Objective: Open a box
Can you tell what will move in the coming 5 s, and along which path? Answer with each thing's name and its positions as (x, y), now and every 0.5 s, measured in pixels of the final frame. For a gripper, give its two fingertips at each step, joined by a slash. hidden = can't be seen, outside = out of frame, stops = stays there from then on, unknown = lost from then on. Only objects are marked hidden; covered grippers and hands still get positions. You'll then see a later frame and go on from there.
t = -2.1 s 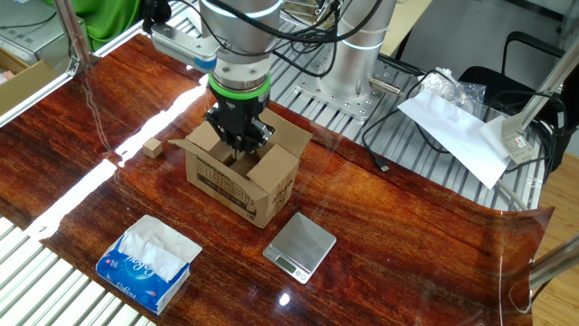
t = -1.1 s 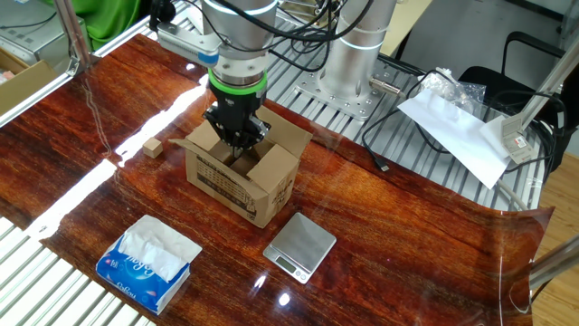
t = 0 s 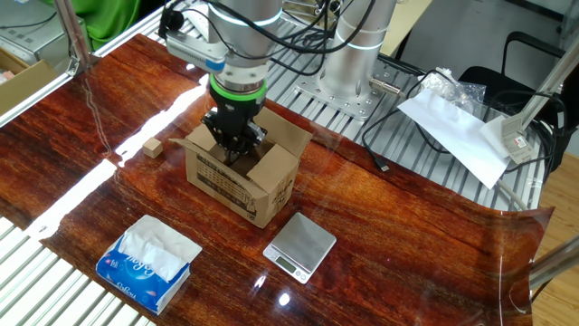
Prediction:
gripper: (232, 158)/(232, 158) (231, 158)/(231, 158) (230, 158)/(230, 158) (231, 159)/(231, 159) (231, 158)/(231, 158) (231, 158)/(231, 158) (230, 160)/(230, 160) (231, 159)/(231, 159) (230, 155)/(230, 155) (226, 154)/(226, 154) (221, 150)/(221, 150)

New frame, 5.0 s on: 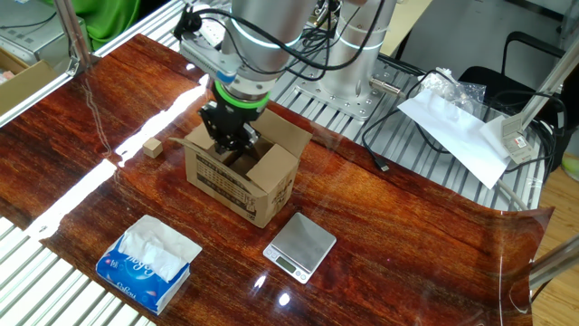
gripper: (218, 149)/(218, 149) (210, 144)/(210, 144) (207, 139)/(207, 139) (203, 134)/(203, 134) (195, 129)/(195, 129) (186, 127)/(186, 127) (184, 125)/(184, 125) (183, 126)/(183, 126) (179, 131)/(179, 131) stops

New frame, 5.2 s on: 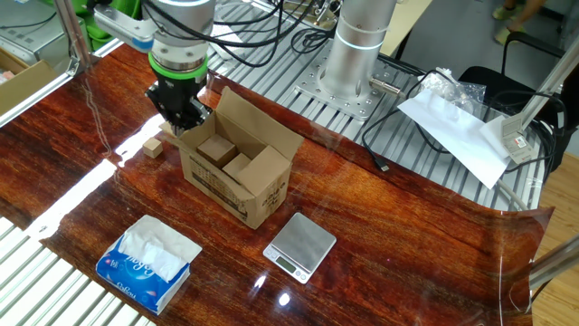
gripper: (179, 132)/(179, 132) (183, 128)/(183, 128) (194, 125)/(194, 125) (211, 128)/(211, 128) (224, 134)/(224, 134) (234, 140)/(234, 140) (243, 147)/(243, 147) stops

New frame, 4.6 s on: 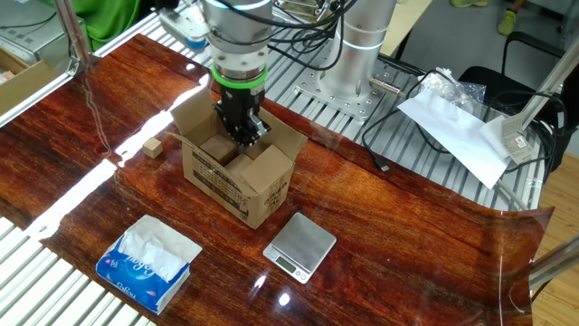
gripper: (242, 150)/(242, 150) (242, 151)/(242, 151) (242, 149)/(242, 149) (242, 149)/(242, 149) (242, 150)/(242, 150) (245, 154)/(245, 154) (255, 158)/(255, 158) (263, 161)/(263, 161) (267, 160)/(267, 160) (269, 158)/(269, 158) (272, 156)/(272, 156)

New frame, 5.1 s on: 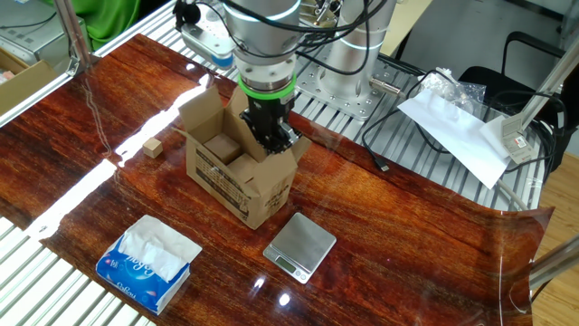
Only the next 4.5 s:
gripper: (272, 156)/(272, 156) (279, 157)/(279, 157) (289, 158)/(289, 158) (299, 169)/(299, 169) (301, 183)/(301, 183) (300, 192)/(300, 192) (299, 194)/(299, 194) (298, 195)/(298, 195) (300, 188)/(300, 188) (300, 175)/(300, 175)

